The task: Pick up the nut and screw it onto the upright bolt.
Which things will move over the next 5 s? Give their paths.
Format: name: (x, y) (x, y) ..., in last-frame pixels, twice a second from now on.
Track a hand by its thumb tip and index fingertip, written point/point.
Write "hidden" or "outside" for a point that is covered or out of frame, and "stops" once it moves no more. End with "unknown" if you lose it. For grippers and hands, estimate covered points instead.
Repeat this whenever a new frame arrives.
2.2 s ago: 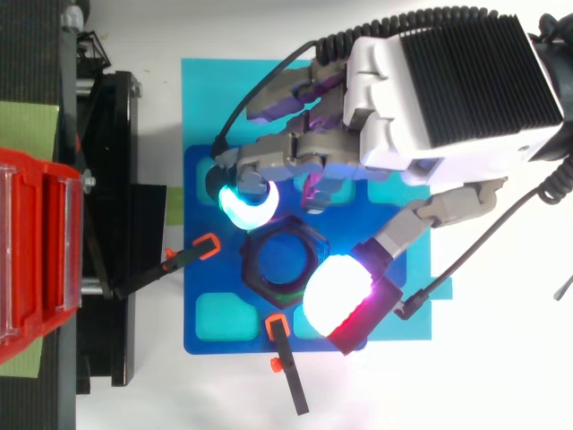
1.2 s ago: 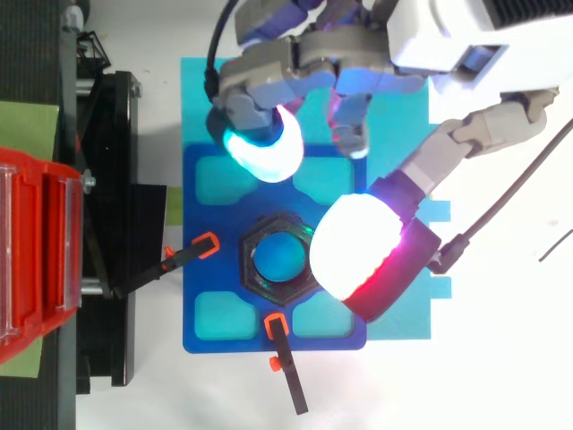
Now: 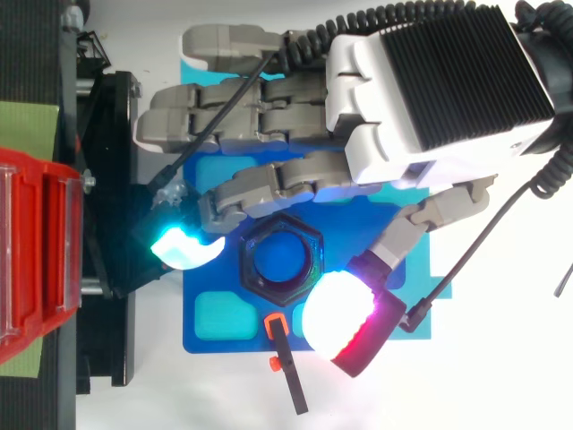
five-fingered robot hand: (322, 332)/(184, 254) (325, 322)/(196, 248) (326, 310)/(218, 234) (328, 290)/(255, 212) (330, 275)/(270, 196) (332, 267)/(267, 185) (324, 286)/(236, 208) (311, 318)/(191, 248) (318, 328)/(213, 263) (318, 327)/(222, 259) (318, 325)/(231, 255)

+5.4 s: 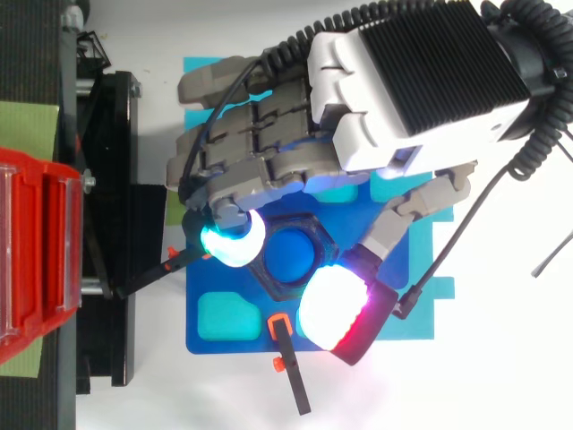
five-fingered robot hand: (318, 324)/(238, 252) (318, 292)/(245, 225) (322, 267)/(262, 202) (327, 284)/(230, 211) (331, 322)/(164, 237) (331, 349)/(169, 273) (331, 357)/(189, 273) (329, 353)/(201, 267) (328, 347)/(212, 259) (327, 335)/(223, 247) (327, 313)/(239, 228)

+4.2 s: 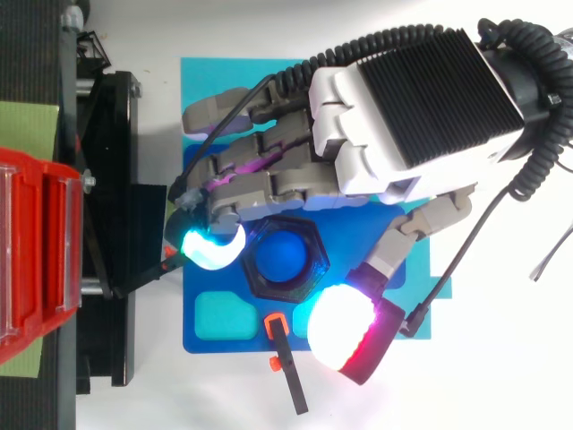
five-fingered robot hand: (328, 345)/(216, 255) (326, 328)/(227, 241) (329, 304)/(246, 219) (343, 289)/(261, 205) (357, 273)/(277, 191) (362, 277)/(267, 193) (353, 310)/(220, 219) (345, 326)/(187, 233) (338, 324)/(180, 236) (336, 324)/(191, 239) (338, 329)/(208, 241)

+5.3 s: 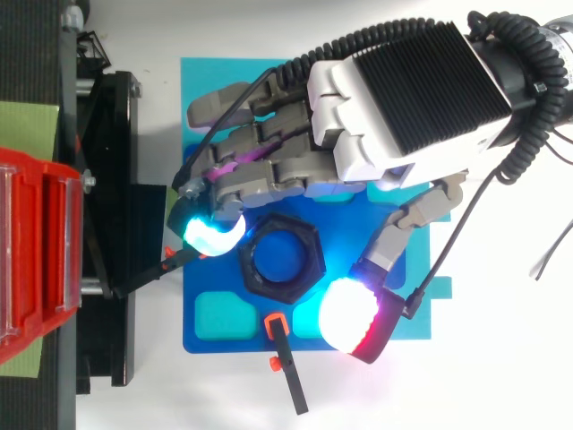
five-fingered robot hand: (338, 329)/(216, 242) (338, 329)/(224, 242) (340, 312)/(236, 225) (350, 280)/(267, 207) (358, 262)/(278, 189) (360, 267)/(226, 176) (359, 305)/(175, 224) (355, 325)/(179, 250) (355, 335)/(191, 262) (355, 330)/(204, 258) (356, 325)/(216, 254)

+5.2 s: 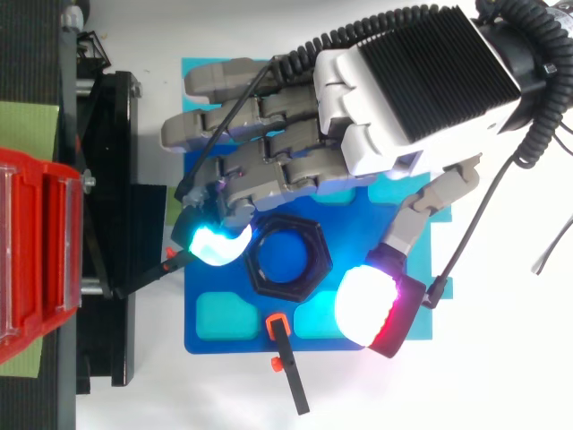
five-fingered robot hand: (356, 322)/(221, 252) (361, 298)/(250, 229) (366, 274)/(279, 207) (367, 267)/(274, 193) (361, 291)/(220, 202) (353, 325)/(182, 249) (350, 324)/(183, 251) (351, 307)/(198, 231) (351, 310)/(211, 231) (351, 311)/(223, 230) (351, 294)/(249, 216)

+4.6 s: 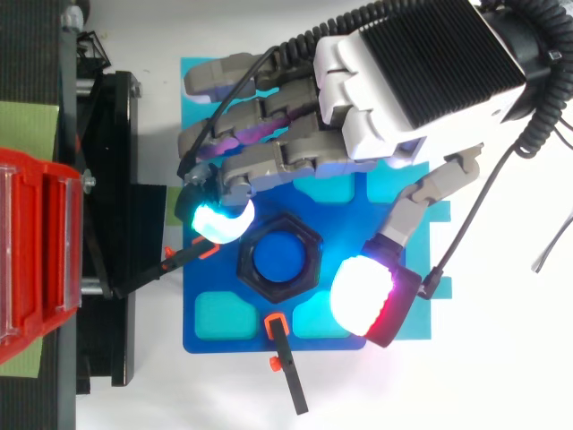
five-fingered robot hand: (351, 311)/(226, 230) (351, 289)/(255, 212) (359, 271)/(292, 202) (367, 278)/(269, 196) (369, 301)/(219, 216) (370, 325)/(205, 247) (371, 327)/(208, 249) (371, 318)/(213, 240) (372, 317)/(222, 241) (373, 311)/(233, 234) (376, 292)/(259, 215)

